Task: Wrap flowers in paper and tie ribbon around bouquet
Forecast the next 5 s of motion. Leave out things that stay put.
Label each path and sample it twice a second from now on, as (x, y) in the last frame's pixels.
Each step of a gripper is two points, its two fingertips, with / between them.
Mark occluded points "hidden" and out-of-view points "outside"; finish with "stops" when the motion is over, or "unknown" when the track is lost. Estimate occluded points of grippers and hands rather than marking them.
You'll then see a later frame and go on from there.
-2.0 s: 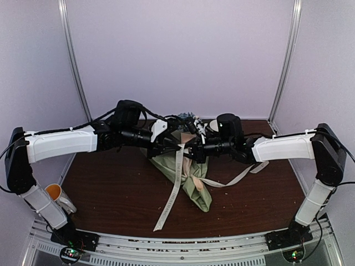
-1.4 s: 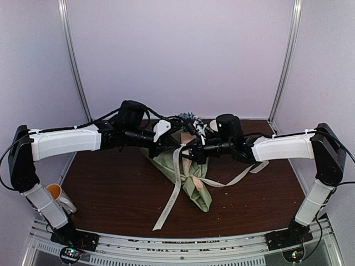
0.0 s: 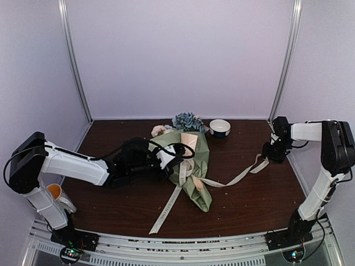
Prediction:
cream printed ribbon: (197, 182) (197, 182) (195, 176) (184, 177) (175, 179) (177, 181) stops
robot's left gripper: (182, 160)/(182, 160) (180, 158)/(180, 158) (177, 165)/(177, 165) (175, 176)/(175, 176) (171, 172)/(171, 172) (170, 163)/(170, 163) (171, 162)/(171, 162) (171, 163)/(171, 163) (172, 163)/(172, 163) (167, 155)/(175, 166) (136, 141)/(153, 145)
robot's right gripper: (261, 158)/(271, 161) (262, 164)/(264, 165) (216, 125)/(216, 125) (123, 129)/(124, 129) (138, 136)/(147, 137) (178, 160)/(183, 157) (173, 164)/(175, 161) (177, 168)/(179, 163) (175, 169)/(175, 168) (175, 166)/(175, 166) (177, 166)/(177, 166)

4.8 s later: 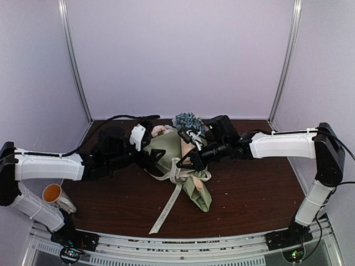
cream printed ribbon: (176, 183) (175, 184) (175, 184) (175, 185) (175, 185) (175, 184) (176, 182) (177, 180) (183, 182) (187, 184) (188, 185)
robot's left gripper: (150, 141)/(164, 151) (133, 163)/(147, 166) (128, 163)/(145, 163) (131, 172)/(147, 172) (135, 167)/(149, 167) (139, 170)/(140, 170) (132, 175)/(132, 175) (162, 148)/(162, 148) (225, 158)/(225, 158) (249, 186)/(249, 186) (252, 179)/(244, 203)
robot's right gripper: (177, 166)/(177, 166) (178, 167)/(178, 167) (178, 168)/(178, 168) (178, 168)/(178, 168) (178, 168)/(178, 168) (178, 168)/(178, 168) (179, 168)/(179, 168) (181, 158)/(181, 158) (184, 152)/(184, 152) (186, 153)/(186, 153) (187, 153)/(187, 153)

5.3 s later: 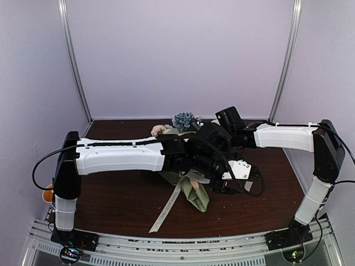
robot's left gripper: (246, 171)/(241, 193) (237, 176)/(224, 201) (226, 183)/(213, 203) (201, 156)/(201, 174) (178, 147)/(186, 159) (184, 154)/(187, 158) (182, 160)/(182, 160) (181, 160)/(181, 160) (179, 162)/(179, 162) (162, 160)/(172, 167) (152, 156)/(162, 166)
robot's right gripper: (188, 155)/(188, 155) (188, 155)/(188, 154) (188, 155)/(188, 155) (187, 152)/(187, 152) (184, 150)/(184, 150) (182, 149)/(182, 149) (194, 162)/(197, 160) (201, 177)/(206, 174) (201, 172)/(201, 172) stops

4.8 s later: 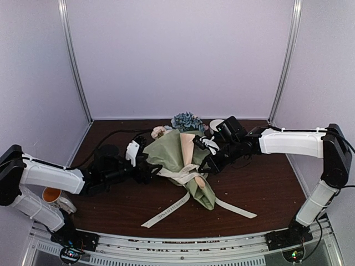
robot's left gripper: (148, 156)/(162, 166) (169, 149)/(176, 167) (186, 161)/(189, 177) (188, 170)/(188, 177) (188, 171)/(188, 171) (186, 169)/(186, 169) (186, 168)/(186, 168) (185, 168)/(185, 168) (183, 166)/(184, 168) (179, 162)/(182, 173) (173, 160)/(178, 175)
robot's right gripper: (199, 171)/(199, 171) (198, 172)/(198, 172) (197, 171)/(198, 171) (197, 171)/(197, 171) (196, 175)/(198, 174) (194, 159)/(196, 157) (187, 171)/(189, 170) (185, 169)/(186, 169) (187, 168)/(187, 168) (188, 163)/(188, 163) (188, 164)/(189, 163)

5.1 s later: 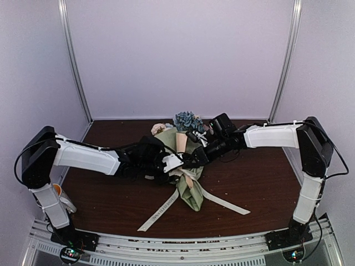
robot's left gripper: (175, 163)/(179, 177) (177, 161)/(182, 173) (176, 160)/(181, 173) (173, 157)/(178, 173) (165, 162)/(170, 180) (159, 171)/(160, 176) (159, 176)/(159, 176) (158, 179)/(158, 179) (154, 176)/(158, 185) (149, 180)/(151, 183) (148, 187)/(148, 187)
robot's right gripper: (186, 165)/(189, 164) (183, 173)/(185, 172) (184, 173)/(184, 173) (185, 167)/(185, 167) (188, 169)/(188, 169) (190, 166)/(190, 166) (203, 164)/(203, 164) (219, 174)/(219, 174) (221, 176)/(221, 176) stops

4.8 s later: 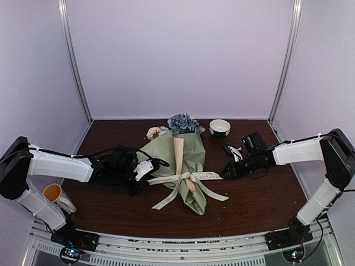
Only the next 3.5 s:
robot's left gripper: (148, 184)/(148, 184) (148, 190)/(148, 190) (148, 188)/(148, 188) (148, 188)/(148, 188) (148, 188)/(148, 188) (137, 167)/(149, 181) (77, 137)/(98, 138) (69, 146)/(90, 146)
robot's right gripper: (220, 176)/(220, 176) (226, 178)/(226, 178) (228, 180)/(228, 180) (229, 181)/(229, 181) (229, 182)/(229, 182) (234, 156)/(248, 159) (269, 132)/(286, 138) (277, 136)/(294, 145)

